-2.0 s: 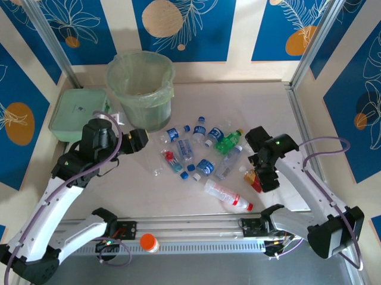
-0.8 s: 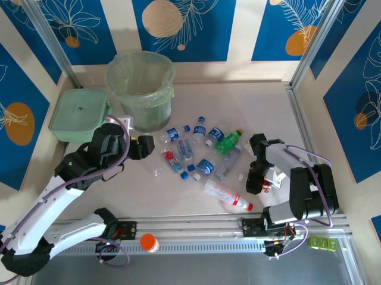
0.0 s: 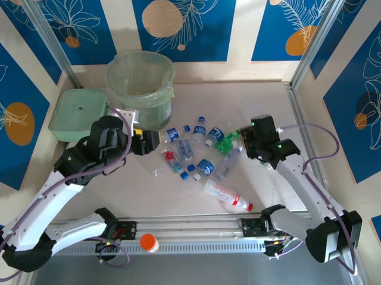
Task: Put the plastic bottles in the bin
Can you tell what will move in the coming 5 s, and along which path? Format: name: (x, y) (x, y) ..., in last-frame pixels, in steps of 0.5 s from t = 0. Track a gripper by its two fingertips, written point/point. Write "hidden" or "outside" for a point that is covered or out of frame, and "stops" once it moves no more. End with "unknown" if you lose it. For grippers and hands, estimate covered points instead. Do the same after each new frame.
amber bottle with red label: (253, 140) (235, 131) (218, 122) (205, 118) (203, 122) (193, 109) (167, 73) (151, 71) (147, 77) (146, 83) (142, 87)
robot's left gripper: (142, 132)/(158, 134) (171, 118)/(185, 125) (190, 104)/(198, 108) (205, 102)/(201, 106) (205, 111)/(204, 115) (204, 109)/(204, 112) (163, 64)/(168, 63) (134, 64)/(141, 59) (140, 77)/(147, 71) (140, 78)/(152, 71) (138, 74)/(151, 66)
robot's right gripper: (246, 134)/(250, 146) (188, 114)/(197, 113) (189, 128)/(197, 121) (196, 124)/(199, 118) (194, 127)/(196, 122) (195, 128)/(201, 120) (214, 127)/(229, 122) (218, 132)/(234, 127) (219, 135)/(237, 131) (217, 138)/(235, 135) (218, 138)/(237, 136)

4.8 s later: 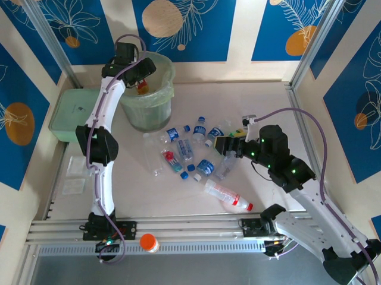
clear unlabeled bottle with white cap: (152, 156) (152, 156) (152, 156) (152, 156) (152, 156) (151, 156) (151, 147) (152, 122) (153, 97) (152, 89) (151, 86)
robot's left gripper: (139, 77)/(152, 69) (136, 75)/(151, 69) (129, 127)/(151, 119) (136, 152)/(156, 145) (141, 158)/(159, 151) (143, 158)/(156, 154) (142, 157)/(152, 153) (145, 141)/(155, 140) (151, 101)/(160, 102) (139, 59)/(147, 54) (143, 69)/(150, 62)
robot's right gripper: (217, 138)/(235, 135) (221, 133)/(239, 131) (222, 146)/(244, 147) (225, 152)/(246, 157) (233, 149)/(253, 156) (233, 147)/(252, 154) (231, 146)/(249, 153) (223, 149)/(238, 151) (221, 148)/(236, 147) (220, 144)/(236, 143) (220, 141)/(237, 140)

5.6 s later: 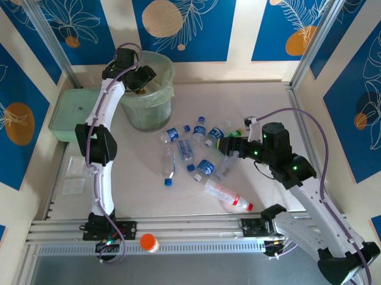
blue-capped bottle with flower label: (168, 166) (168, 166) (168, 166) (168, 166) (168, 166) (168, 166) (167, 164) (165, 161) (163, 150) (162, 118) (155, 79)
robot's left gripper: (143, 86)/(152, 77) (142, 85)/(153, 73) (135, 64)/(150, 55) (147, 118)/(166, 116) (153, 155)/(175, 153) (158, 160)/(177, 159) (164, 159)/(177, 159) (164, 160)/(174, 160) (161, 140)/(170, 141) (164, 94)/(174, 96) (150, 55)/(157, 51)
robot's right gripper: (220, 140)/(236, 139) (220, 140)/(236, 139) (223, 138)/(239, 137) (225, 146)/(241, 146) (225, 151)/(242, 151) (226, 152)/(243, 152) (227, 152)/(244, 153) (227, 152)/(244, 153) (225, 152)/(241, 153) (222, 149)/(238, 149) (226, 143)/(244, 143)

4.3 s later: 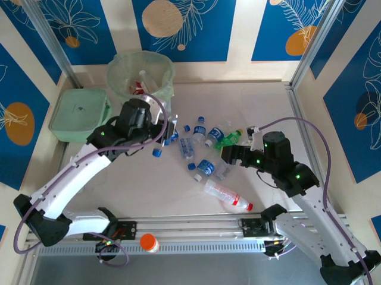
clear unlabeled bottle with white cap: (150, 84) (150, 84) (150, 84) (151, 86) (151, 88) (151, 92) stops
blue-capped bottle with flower label: (165, 133) (158, 95) (151, 67) (149, 77) (152, 83) (156, 89) stops
robot's left gripper: (163, 122)/(171, 125) (152, 64)/(161, 62) (142, 61)/(148, 56) (144, 74)/(148, 68) (146, 85)/(155, 75) (145, 83)/(156, 71) (140, 64)/(151, 52) (140, 106)/(153, 101) (135, 137)/(150, 136) (121, 139)/(138, 138) (120, 140)/(138, 138)
robot's right gripper: (223, 150)/(239, 150) (224, 145)/(241, 145) (228, 141)/(246, 141) (224, 140)/(242, 140) (220, 138)/(238, 139) (220, 138)/(238, 138) (223, 137)/(240, 137) (214, 157)/(234, 153) (210, 191)/(228, 178) (211, 199)/(223, 182) (215, 195)/(221, 181)

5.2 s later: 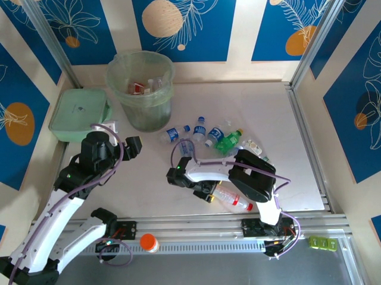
white bottle with red cap: (227, 195) (223, 174) (219, 152) (217, 146) (217, 149) (216, 149) (209, 134) (180, 93) (146, 53) (144, 67) (143, 79)
robot's left gripper: (120, 140)/(138, 138) (119, 140)/(138, 139) (145, 135)/(162, 141) (194, 137)/(205, 153) (214, 146)/(218, 161) (219, 150)/(221, 161) (218, 147)/(220, 155) (179, 81)/(186, 83) (140, 55)/(149, 52) (141, 67)/(148, 62) (142, 85)/(151, 77)
robot's right gripper: (215, 194)/(220, 183) (206, 183)/(213, 173) (213, 143)/(222, 139) (218, 133)/(222, 130) (220, 136)/(223, 133) (220, 135)/(223, 132) (221, 134)/(229, 130) (232, 125)/(244, 123) (230, 127)/(243, 127) (227, 126)/(240, 129) (227, 126)/(241, 129)

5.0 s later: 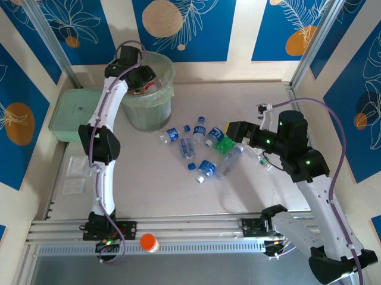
white bottle with red cap: (143, 79) (143, 88) (137, 96) stops
clear bottle with green neck band: (256, 152) (256, 152) (256, 152) (256, 152) (256, 152) (256, 152) (257, 151) (259, 147) (258, 140) (239, 133) (221, 135)
robot's left gripper: (142, 85)/(151, 77) (137, 83)/(150, 71) (125, 74)/(141, 64) (139, 126)/(155, 121) (138, 133)/(155, 131) (139, 133)/(157, 132) (139, 133)/(157, 132) (140, 133)/(158, 132) (144, 133)/(162, 135) (166, 132)/(182, 139) (190, 139)/(206, 149)
robot's right gripper: (227, 126)/(241, 129) (228, 125)/(243, 128) (233, 126)/(250, 129) (241, 132)/(261, 140) (271, 143)/(276, 163) (268, 149)/(267, 168) (265, 151)/(262, 165) (264, 153)/(262, 160) (270, 140)/(269, 149) (245, 123)/(250, 130) (217, 123)/(225, 126)

